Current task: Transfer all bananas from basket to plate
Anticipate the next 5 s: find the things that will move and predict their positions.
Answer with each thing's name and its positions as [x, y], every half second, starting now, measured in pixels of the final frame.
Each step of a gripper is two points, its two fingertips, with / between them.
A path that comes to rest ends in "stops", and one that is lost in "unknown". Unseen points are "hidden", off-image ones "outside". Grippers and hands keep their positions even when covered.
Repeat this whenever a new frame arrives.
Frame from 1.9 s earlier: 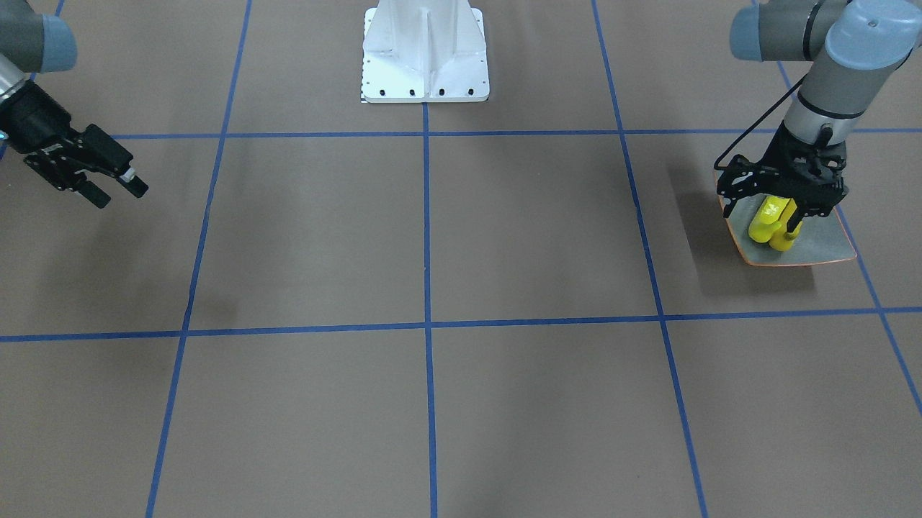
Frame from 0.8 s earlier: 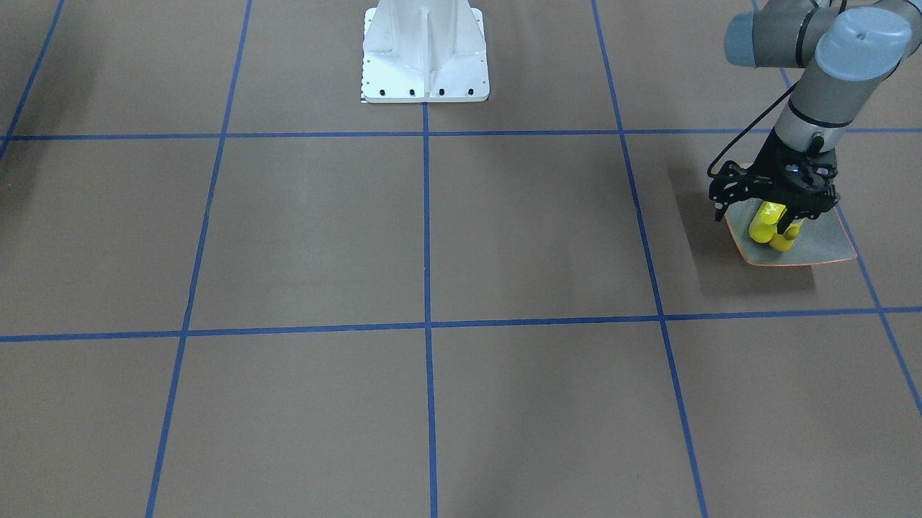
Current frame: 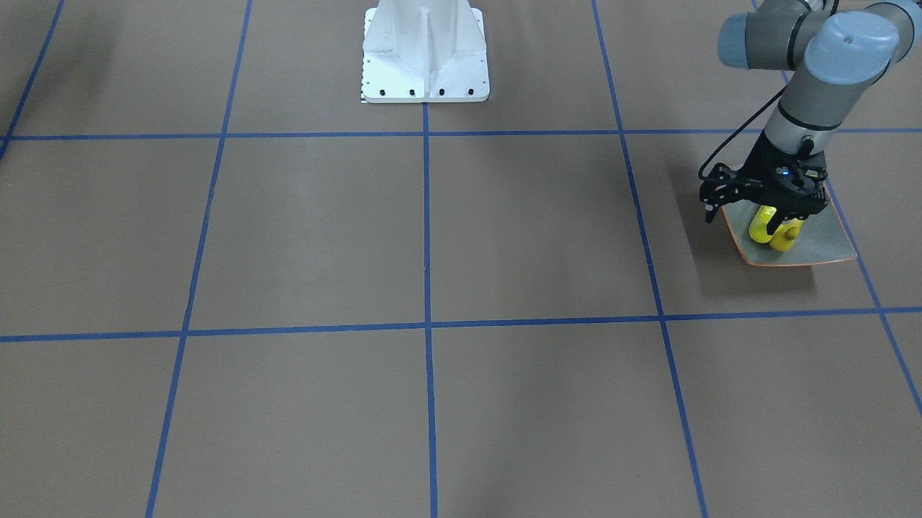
yellow banana: hidden hidden hidden hidden hidden hidden hidden hidden [58, 302] [170, 276] [281, 250]
robot's left gripper: [764, 233]/[708, 221] [764, 233]/[708, 221] [763, 233]/[707, 221] [763, 233]/[707, 221] [764, 233]/[708, 222] [764, 235]/[708, 224] [754, 242]/[699, 231] [658, 262]/[604, 255] [576, 259]/[524, 253] [512, 250]/[461, 243] [461, 221]/[409, 214]
robot's right gripper: outside outside outside outside outside outside outside outside [119, 247]/[100, 255] [270, 213]/[252, 222] [348, 188]/[331, 199]

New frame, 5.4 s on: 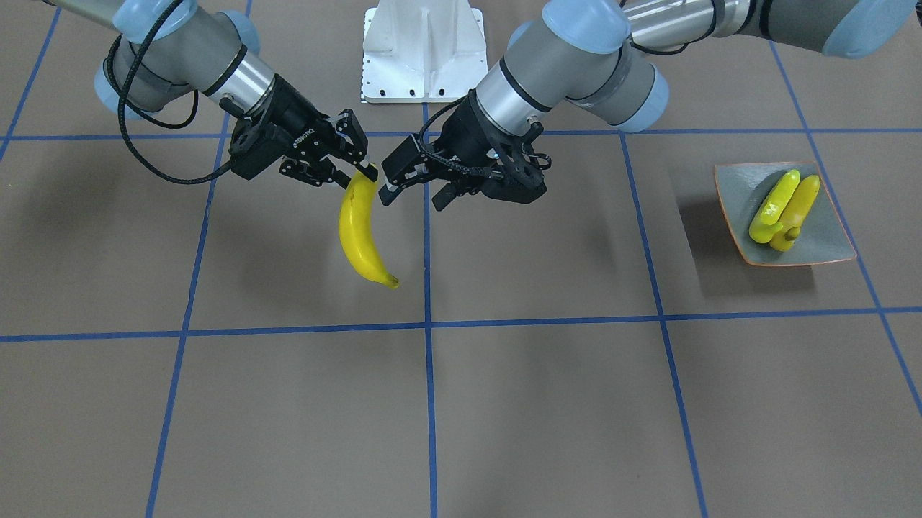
yellow banana: [359, 232] [378, 226] [387, 222] [390, 217] [391, 215] [452, 226] [550, 245] [654, 264] [791, 278] [835, 262] [870, 246]
robot's left gripper: [434, 208]/[384, 201] [419, 211]/[370, 205] [411, 215]/[362, 209] [407, 213]/[358, 207] [392, 216]/[366, 213] [402, 217]/[380, 215] [510, 226]/[491, 221] [644, 265]/[622, 257] [794, 284]/[766, 277] [911, 269]/[877, 267] [873, 252]/[843, 252]
robot's right gripper: [372, 180]/[355, 191] [392, 169]/[375, 181] [398, 163]/[381, 176] [401, 158]/[384, 171] [401, 156]/[384, 169] [392, 141]/[358, 168] [360, 143]/[321, 172] [335, 169]/[296, 193] [318, 191]/[279, 212] [313, 205]/[273, 223] [312, 210]/[273, 228]

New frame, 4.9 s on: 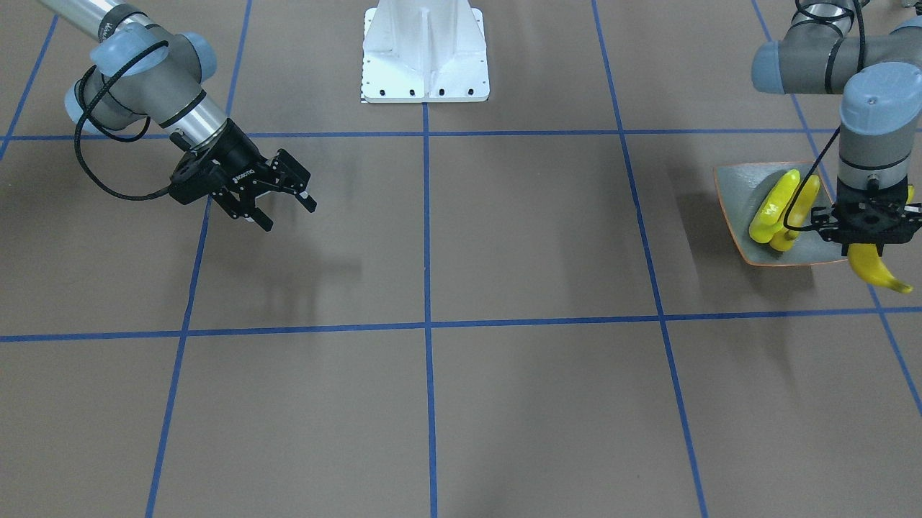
yellow banana: [873, 248] [852, 235] [822, 223] [774, 211] [761, 208] stops
robot's left gripper: [878, 254]/[847, 254] [852, 238]/[824, 238] [842, 234]/[813, 234] [855, 230]/[796, 230] [844, 215]/[780, 213] [806, 200]/[743, 195] [761, 207]/[701, 203] [754, 217]/[695, 212] stops
robot's right gripper: [312, 210]/[272, 227] [313, 210]/[274, 227] [314, 209]/[274, 226] [318, 203]/[279, 222] [319, 201]/[281, 220] [274, 209]/[234, 224] [99, 236]/[53, 243] outside outside outside outside

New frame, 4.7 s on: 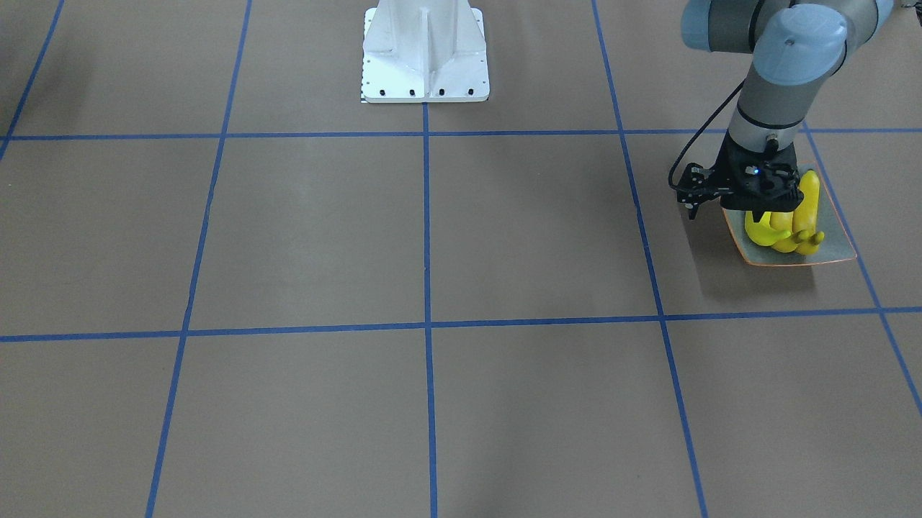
large yellow banana: hidden hidden hidden hidden hidden hidden hidden [3, 259] [110, 271] [210, 266] [286, 243]
robot's left gripper: [752, 220]/[692, 217] [751, 221]/[693, 218] [750, 223]/[691, 220] [750, 223]/[691, 220] [745, 225]/[686, 222] [732, 228]/[673, 226] [685, 246]/[629, 244] [633, 256]/[579, 252] [583, 249]/[531, 245] [536, 237]/[482, 230] [488, 216]/[435, 198]
robot's right gripper: outside outside outside outside outside outside outside outside [122, 266]/[97, 269] [237, 255]/[215, 259] [318, 225]/[299, 233]

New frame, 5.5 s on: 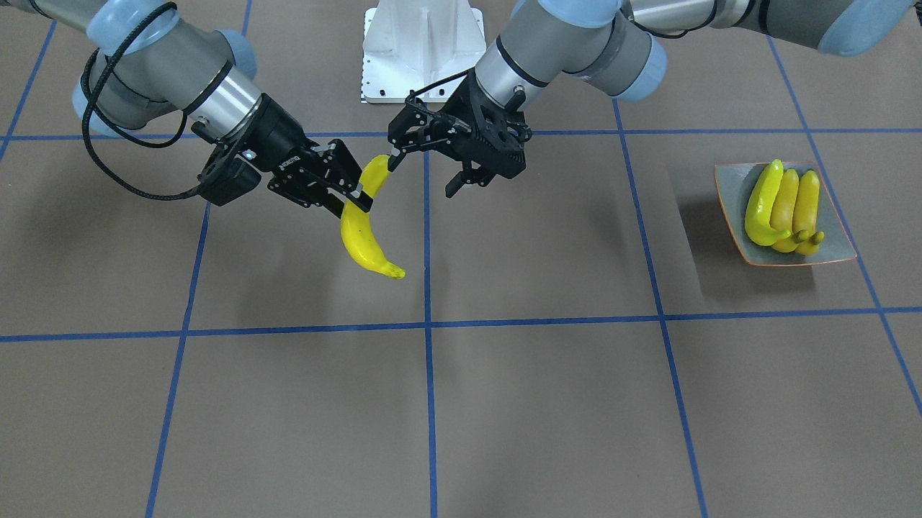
large yellow banana: [360, 220] [370, 216] [382, 209] [390, 204] [396, 200] [403, 202] [411, 205] [454, 211] [549, 224] [645, 221] [743, 213]
robot's left gripper: [445, 194]/[392, 170] [435, 189]/[383, 160] [428, 185]/[377, 154] [421, 181]/[370, 149] [418, 182]/[372, 154] [404, 178]/[382, 164] [405, 177]/[385, 165] [457, 194]/[438, 184] [583, 207]/[563, 200] [707, 201]/[685, 198] [762, 189]/[741, 189]
robot's right gripper: [364, 209]/[345, 217] [376, 205]/[356, 213] [387, 198]/[366, 207] [398, 191]/[377, 200] [400, 187]/[379, 196] [400, 185]/[380, 194] [399, 180]/[363, 197] [371, 185]/[330, 204] [346, 201]/[305, 216] [338, 210]/[297, 224] [341, 213]/[300, 226]

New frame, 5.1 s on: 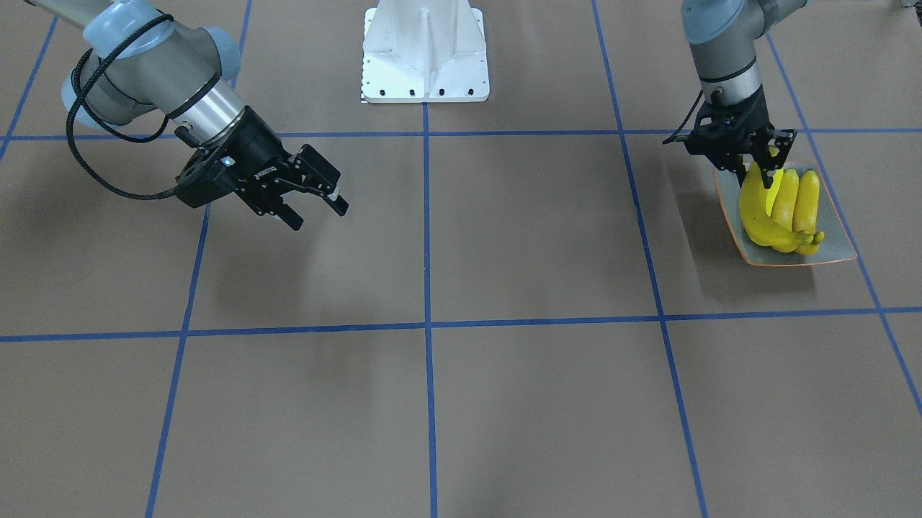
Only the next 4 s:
robot's left gripper: [766, 188]/[745, 188] [784, 179]/[765, 178] [770, 175]/[753, 174] [769, 176]/[753, 175] [767, 177]/[751, 176] [768, 178]/[747, 176] [754, 179]/[710, 175] [714, 182]/[667, 177] [678, 183]/[624, 178]
robot's right gripper: [342, 213]/[301, 226] [346, 212]/[305, 226] [349, 211]/[308, 225] [350, 210]/[309, 224] [351, 208]/[310, 223] [351, 206]/[310, 221] [349, 206]/[308, 221] [346, 206]/[305, 221] [307, 219]/[266, 231]

